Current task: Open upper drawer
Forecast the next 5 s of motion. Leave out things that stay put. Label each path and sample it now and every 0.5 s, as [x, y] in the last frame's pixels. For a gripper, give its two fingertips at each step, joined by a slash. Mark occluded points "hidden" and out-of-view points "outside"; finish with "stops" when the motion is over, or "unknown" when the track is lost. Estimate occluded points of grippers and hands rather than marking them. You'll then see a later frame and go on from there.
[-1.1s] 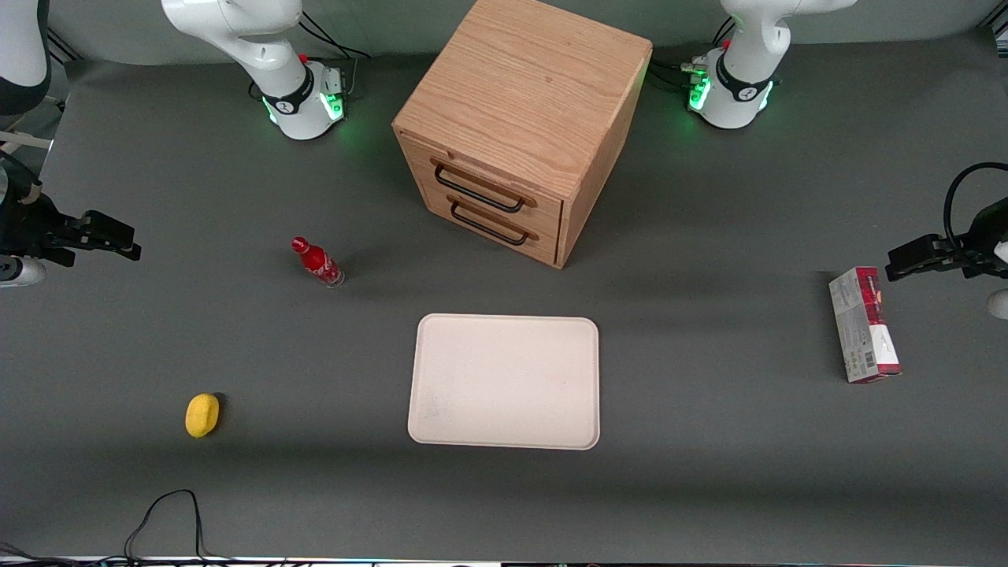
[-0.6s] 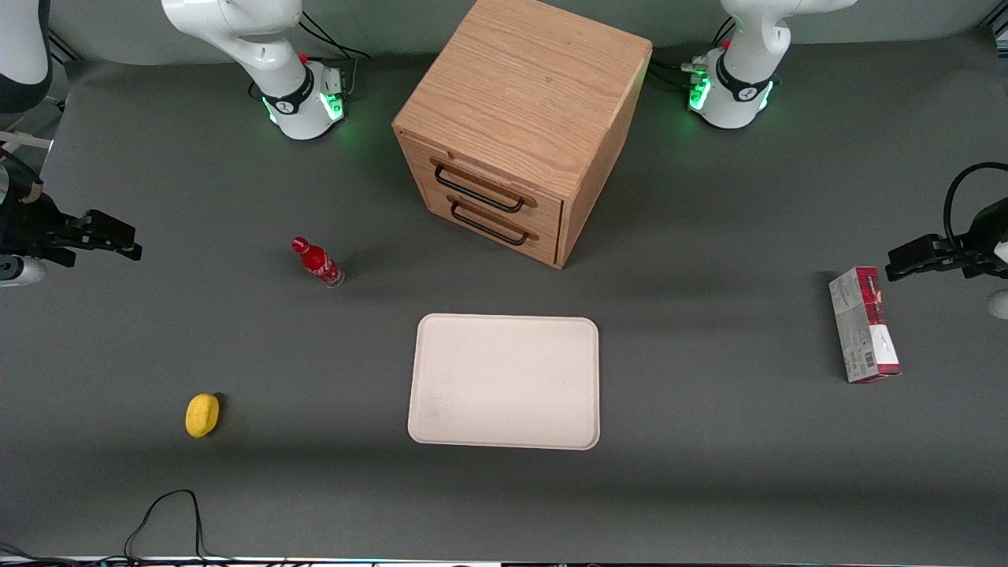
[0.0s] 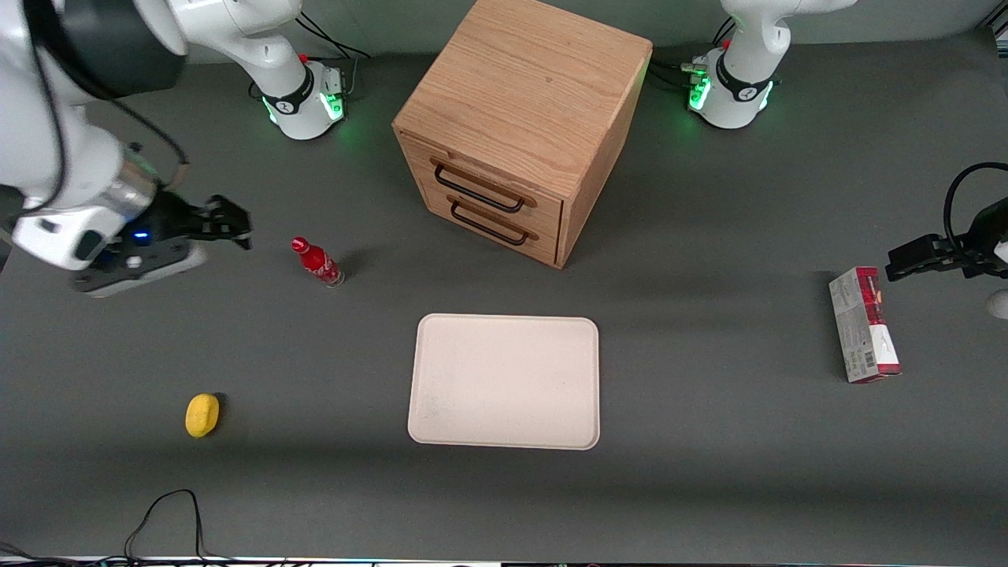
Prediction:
gripper: [184, 266]/[244, 246] [329, 249]/[379, 216] [411, 215]/[451, 176] [437, 195]/[475, 154] [437, 202]/[468, 156] [442, 221]/[470, 177] [444, 229]/[471, 187] [445, 232]/[471, 191] [446, 236]/[471, 194] [448, 240]/[472, 199] [445, 251]/[469, 210]

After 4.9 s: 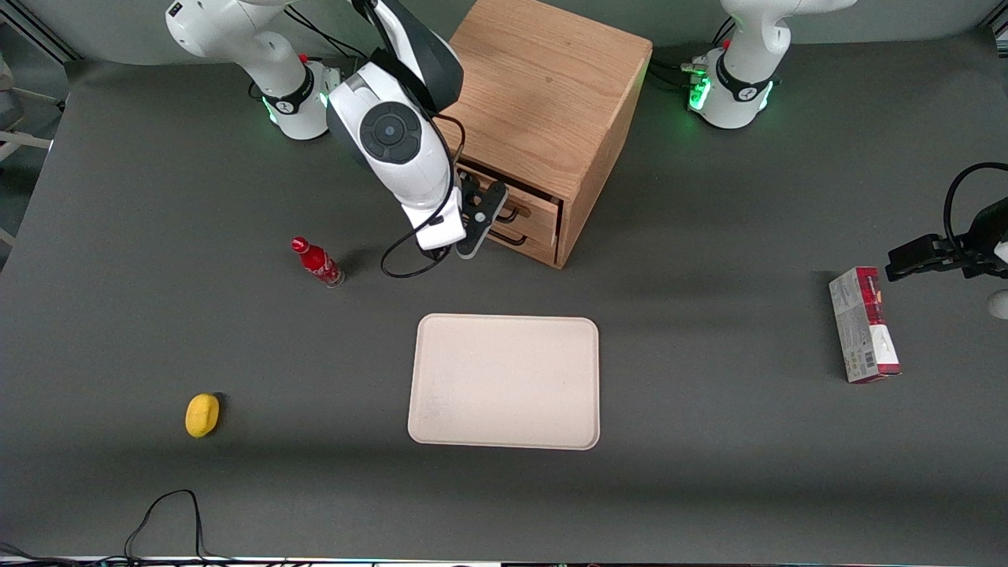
wooden upper drawer with black handle: [506, 139] [493, 159] [483, 178] [474, 196] [464, 213] [456, 228] [452, 235] stops
gripper: [446, 249]/[470, 207] [436, 275]/[462, 233] [424, 297]/[452, 255] [406, 312]/[436, 271] [387, 328]/[419, 288] [371, 345]/[405, 306] [366, 357]/[400, 317] [360, 360]/[395, 319] [304, 348]/[348, 303] [201, 299]/[262, 270] [95, 281]/[155, 272]

